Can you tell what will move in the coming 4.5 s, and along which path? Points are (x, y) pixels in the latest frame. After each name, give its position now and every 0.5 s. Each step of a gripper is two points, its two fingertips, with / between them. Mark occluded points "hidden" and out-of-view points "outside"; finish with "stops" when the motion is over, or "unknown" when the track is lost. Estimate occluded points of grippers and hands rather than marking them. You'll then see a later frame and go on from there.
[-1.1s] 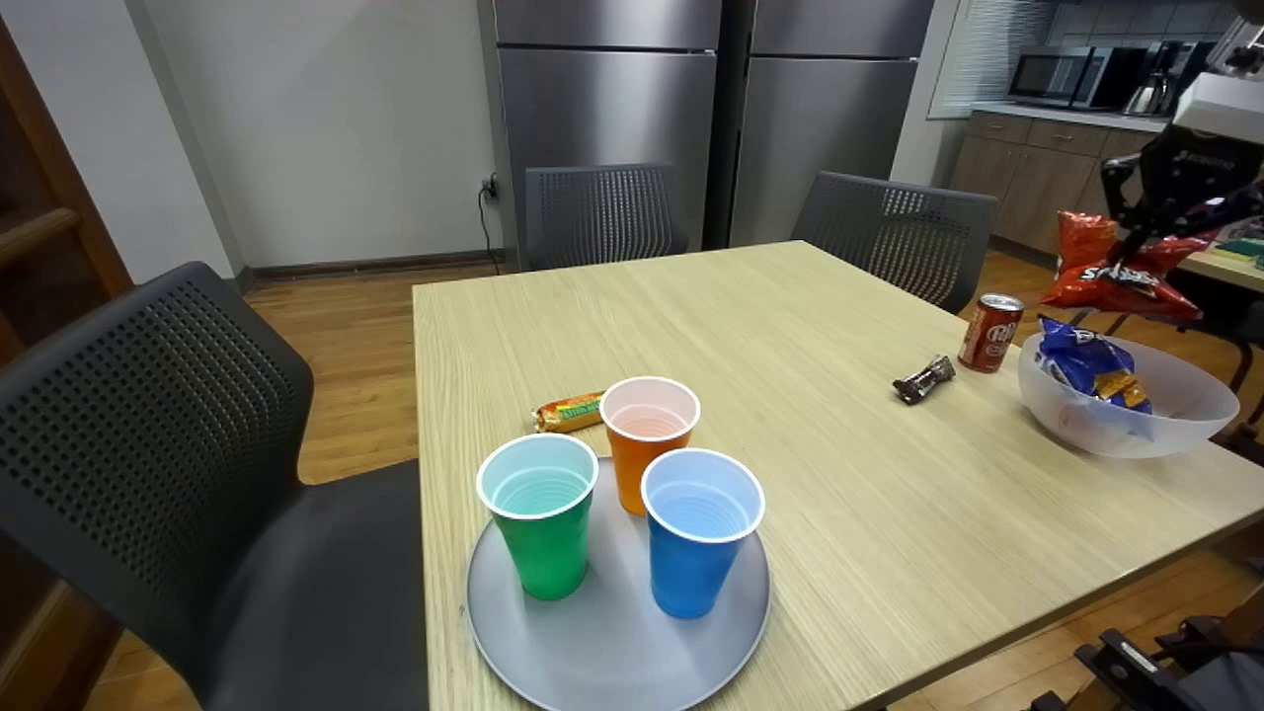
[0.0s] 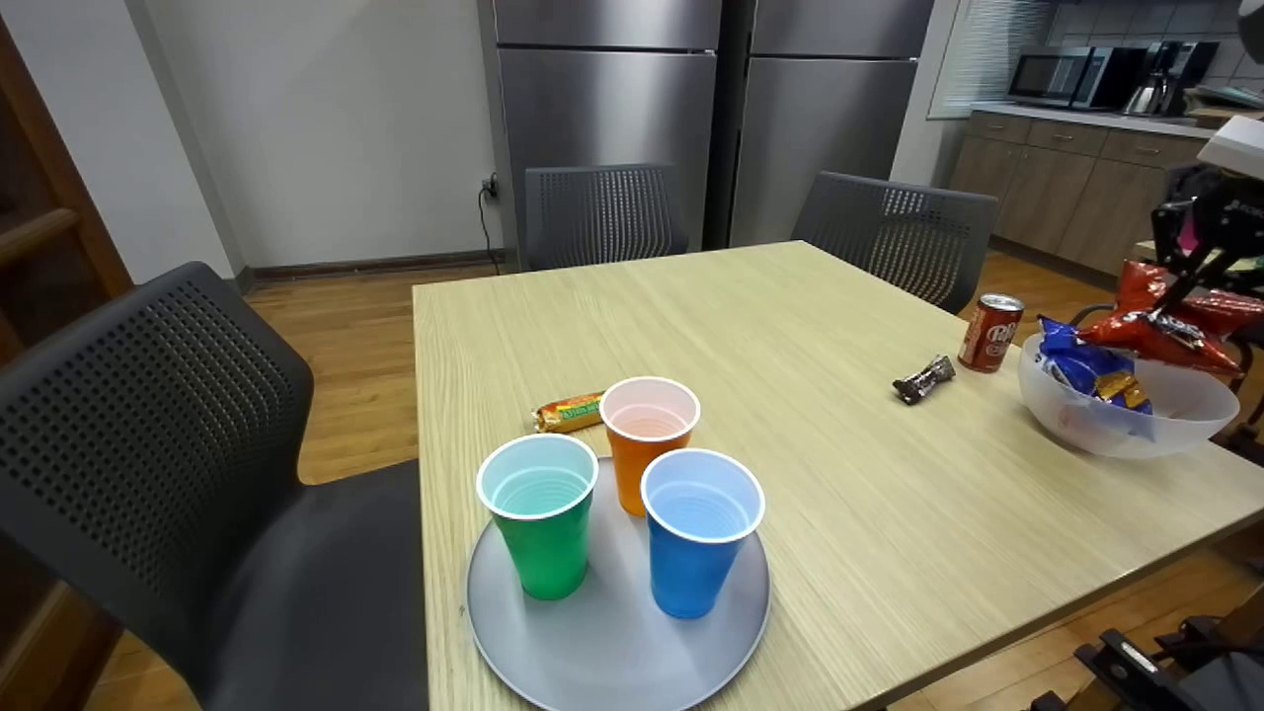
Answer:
red chip bag: (1169, 320) (1149, 332) (1127, 346) stops
blue chip bag: (1092, 375) (1086, 378) (1072, 375) stops
gripper: (1164, 307)/(1163, 307) (1149, 316)/(1148, 316) (1136, 337)/(1135, 337) (1130, 341)/(1129, 340) (1138, 335)/(1098, 319) (1162, 303)/(1080, 271) (1161, 263)/(1078, 233) (1119, 231)/(1036, 211) (1045, 207)/(968, 199) (997, 209)/(923, 207)

